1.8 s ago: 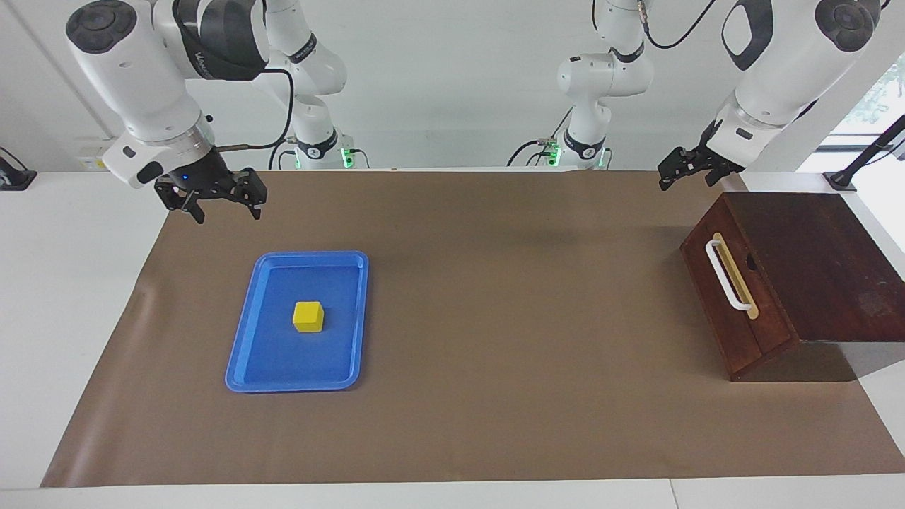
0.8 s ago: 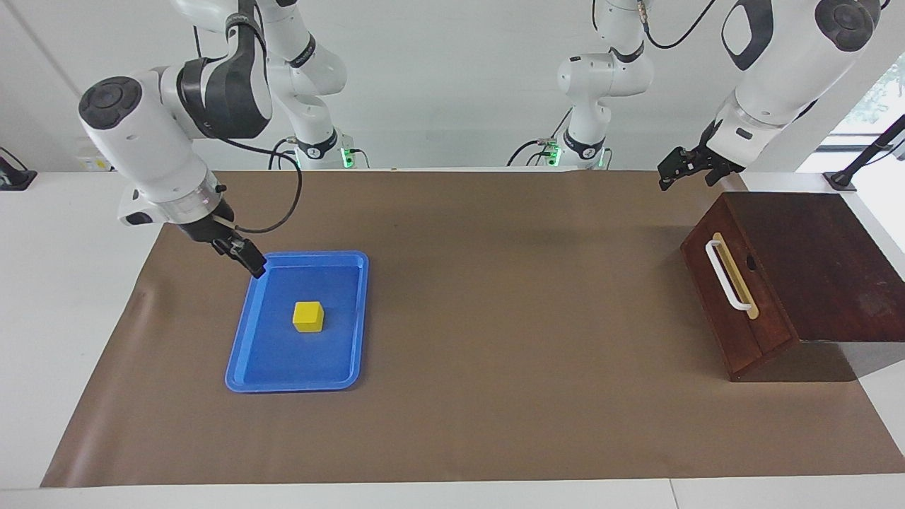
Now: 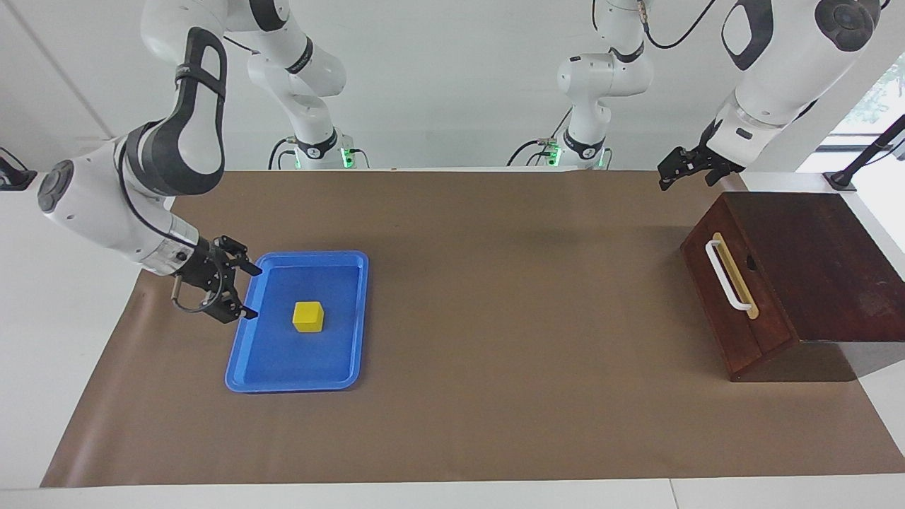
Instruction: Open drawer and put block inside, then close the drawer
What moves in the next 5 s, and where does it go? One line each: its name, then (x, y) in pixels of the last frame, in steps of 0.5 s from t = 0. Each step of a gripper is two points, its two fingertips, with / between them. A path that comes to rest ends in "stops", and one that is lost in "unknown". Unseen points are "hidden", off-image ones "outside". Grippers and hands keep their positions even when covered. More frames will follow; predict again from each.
yellow block: (308, 317) (308, 317) (308, 317) (308, 317) (308, 317) (308, 317) (308, 317) (308, 317) (309, 314) (311, 313) (376, 307)
wooden drawer with white handle: (781, 286) (781, 286) (781, 286) (781, 286) (781, 286) (781, 286) (781, 286) (773, 286) (738, 286) (711, 286) (710, 286)
robot's left gripper: (665, 186)/(708, 182) (666, 187)/(709, 182) (685, 207)/(731, 198) (685, 243)/(732, 232) (676, 268)/(721, 256) (682, 285)/(728, 276) (685, 292)/(730, 283) (678, 298)/(721, 285) (642, 298)/(685, 287) (610, 292)/(652, 284) (594, 289)/(636, 281)
robot's right gripper: (259, 276)/(255, 316) (277, 291)/(271, 331) (283, 291)/(280, 328) (292, 299)/(287, 335) (303, 304)/(298, 340) (308, 303)/(302, 338) (309, 302)/(303, 338) (309, 304)/(304, 336) (307, 311)/(305, 331) (308, 311)/(307, 331) (358, 300)/(360, 323)

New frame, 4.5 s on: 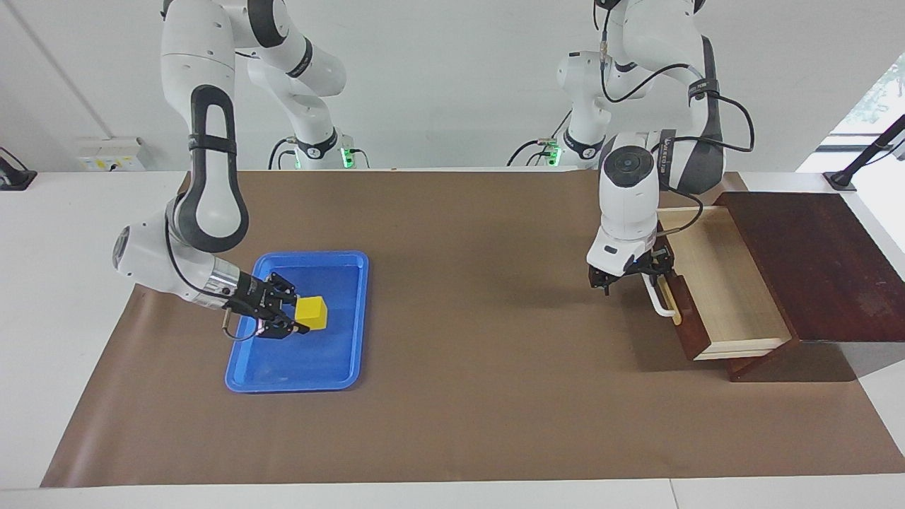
yellow block: (311, 312) (380, 307) (452, 294) (497, 280) (514, 274) (519, 274) (517, 275) (515, 276) (515, 277) (516, 278) (543, 279)
robot's left gripper: (609, 292)/(651, 283) (594, 289)/(636, 281) (603, 281)/(638, 259) (613, 287)/(617, 249) (589, 290)/(579, 253) (557, 295)/(548, 258) (532, 298)/(525, 262) (530, 295)/(524, 267) (529, 292)/(524, 271) (529, 292)/(524, 271) (545, 296)/(539, 275)
robot's right gripper: (308, 310)/(307, 330) (365, 300)/(366, 323) (446, 295)/(448, 317) (494, 275)/(496, 297) (508, 269)/(511, 291) (509, 271)/(512, 292) (509, 271)/(511, 292) (508, 272)/(511, 293) (507, 274)/(510, 295) (507, 273)/(510, 295) (483, 272)/(484, 310)

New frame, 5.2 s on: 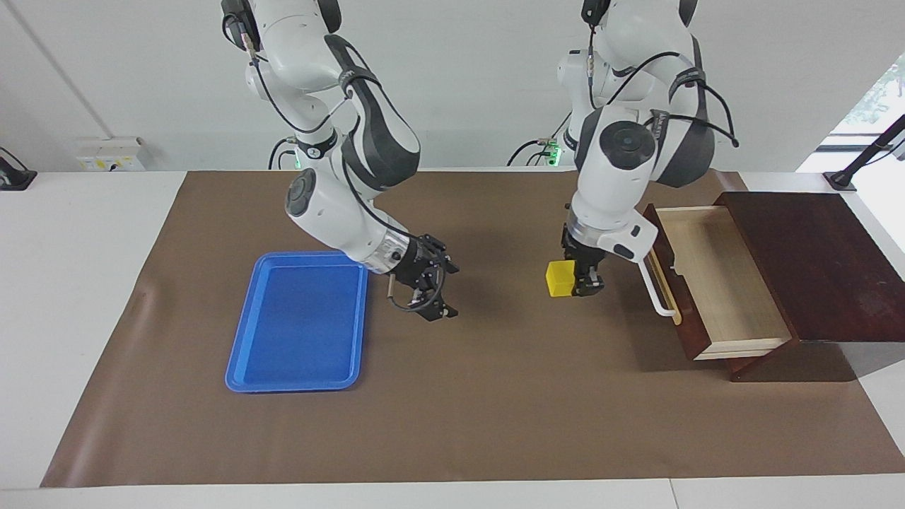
yellow block: (561, 279) (674, 253) (697, 262) (704, 272) (700, 270) (701, 270) (702, 270) (708, 270) (740, 269) hidden hidden
wooden drawer with white handle: (710, 286) (710, 286) (710, 286) (710, 286) (710, 286) (710, 286) (711, 286) (715, 285) (751, 284) (781, 286) (781, 286)
robot's left gripper: (575, 293)/(567, 271) (691, 268)/(679, 245) (734, 274)/(722, 252) (717, 288)/(706, 267) (716, 285)/(703, 262) (726, 271)/(704, 235) (641, 294)/(627, 258) (670, 294)/(656, 259) (713, 291)/(697, 256) (746, 285)/(730, 250) (749, 282)/(734, 247)
robot's right gripper: (457, 274)/(456, 314) (400, 251)/(397, 291) (311, 219)/(333, 247) (251, 226)/(295, 231) (231, 227)/(279, 229) (223, 216)/(274, 216) (223, 208)/(274, 208) stops

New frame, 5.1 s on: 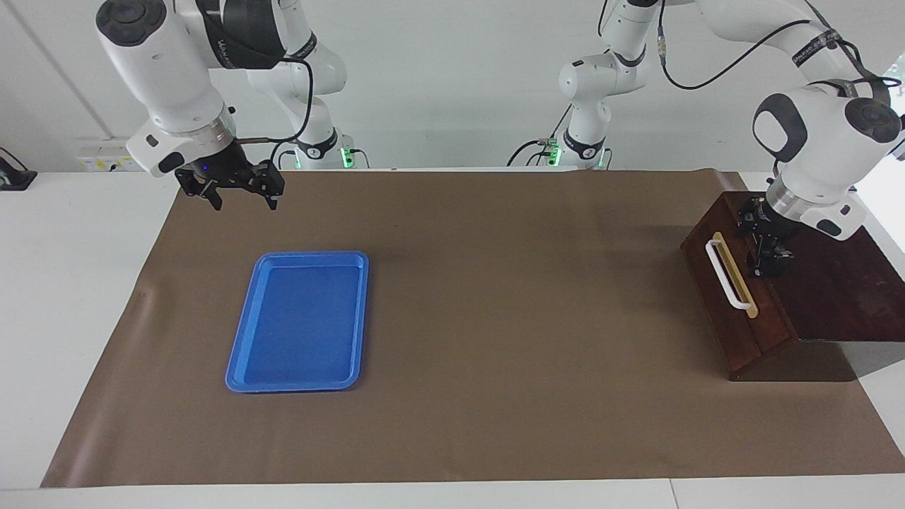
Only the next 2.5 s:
robot's left gripper: (753, 275)/(739, 239) (729, 232)/(746, 201) (692, 204)/(730, 190) (683, 201)/(726, 195) stops

